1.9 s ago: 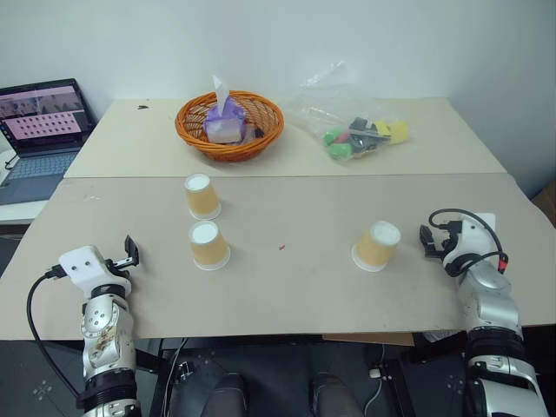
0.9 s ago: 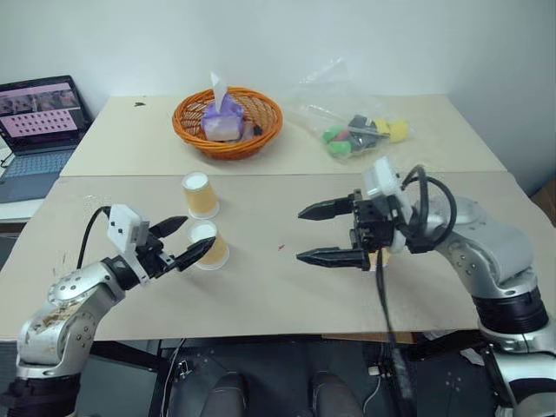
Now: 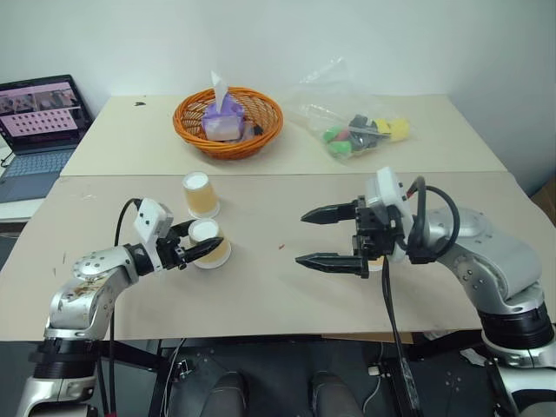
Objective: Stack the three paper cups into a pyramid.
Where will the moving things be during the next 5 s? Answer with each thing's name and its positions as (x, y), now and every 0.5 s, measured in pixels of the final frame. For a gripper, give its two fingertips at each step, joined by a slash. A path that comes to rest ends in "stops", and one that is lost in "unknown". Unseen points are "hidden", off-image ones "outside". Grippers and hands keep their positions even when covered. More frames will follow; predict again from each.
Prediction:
tan paper cup: (208, 243) (255, 205) (308, 225) (291, 240) stops
tan paper cup: (202, 195) hidden (205, 194) (205, 194) (205, 194) (205, 194) (208, 194) (208, 194) (208, 194) (208, 194) (218, 195)
left gripper: (223, 237)/(200, 221) (269, 204)/(248, 180) (322, 226)/(307, 198) (307, 244)/(293, 215) (304, 250)/(291, 215) (298, 233)/(288, 198) (263, 171)/(231, 158) (223, 197)/(191, 187) (217, 197)/(186, 188) (226, 188)/(195, 178) (234, 185)/(209, 174)
right gripper: (295, 260)/(301, 220) (296, 255)/(306, 217) (301, 256)/(314, 218) (303, 254)/(317, 215) (303, 253)/(318, 215) (304, 253)/(318, 215) (318, 247)/(332, 213) (341, 242)/(359, 207) (354, 237)/(373, 202) stops

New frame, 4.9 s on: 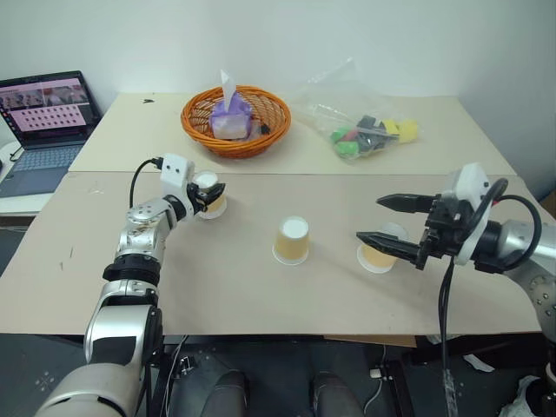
tan paper cup: (209, 195) (252, 196) (256, 222) (259, 234) (260, 240) stops
left gripper: (225, 183)/(201, 175) (270, 192)/(243, 174) (274, 223)/(252, 200) (276, 238)/(257, 212) (279, 249)/(259, 218) (277, 251)/(263, 217) (260, 242)/(253, 207) (237, 233)/(231, 195) (237, 237)/(231, 198) (250, 238)/(241, 198) (250, 237)/(242, 197)
right gripper: (356, 234)/(376, 202) (356, 234)/(377, 202) (359, 236)/(381, 205) (361, 236)/(384, 205) (361, 236)/(384, 205) (361, 233)/(385, 202) (379, 241)/(404, 212) (408, 258)/(436, 231) (408, 250)/(432, 227) (389, 246)/(410, 227) (374, 246)/(395, 227)

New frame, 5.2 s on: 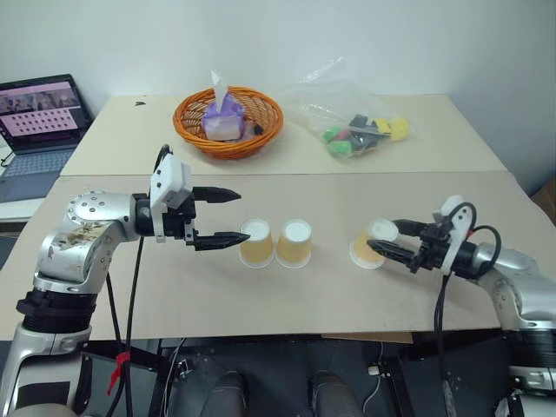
tan paper cup: (374, 244) (372, 242) (357, 195) (283, 178) (276, 200) (276, 206) (277, 205) (278, 202) (280, 212) stops
right gripper: (367, 242)/(388, 222) (362, 241)/(383, 224) (346, 201)/(366, 172) (278, 183)/(294, 149) (267, 203)/(281, 173) (266, 209)/(280, 180) (267, 208)/(280, 178) (268, 206)/(281, 174) (269, 215)/(282, 185) (270, 219)/(284, 183) (264, 203)/(271, 172)

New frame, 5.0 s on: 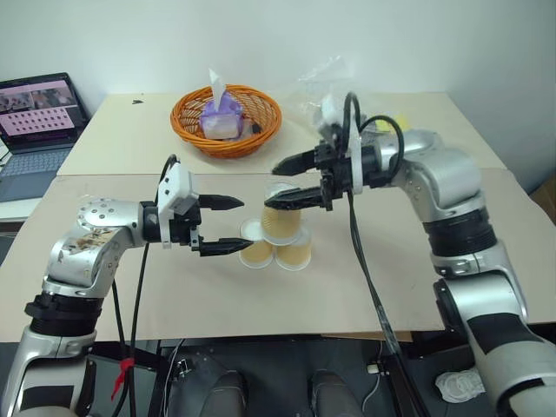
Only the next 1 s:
left gripper: (254, 242)/(244, 204) (209, 197)/(187, 168) (138, 186)/(102, 183)
right gripper: (264, 203)/(271, 172) (370, 133)/(391, 112) (417, 147)/(450, 141)

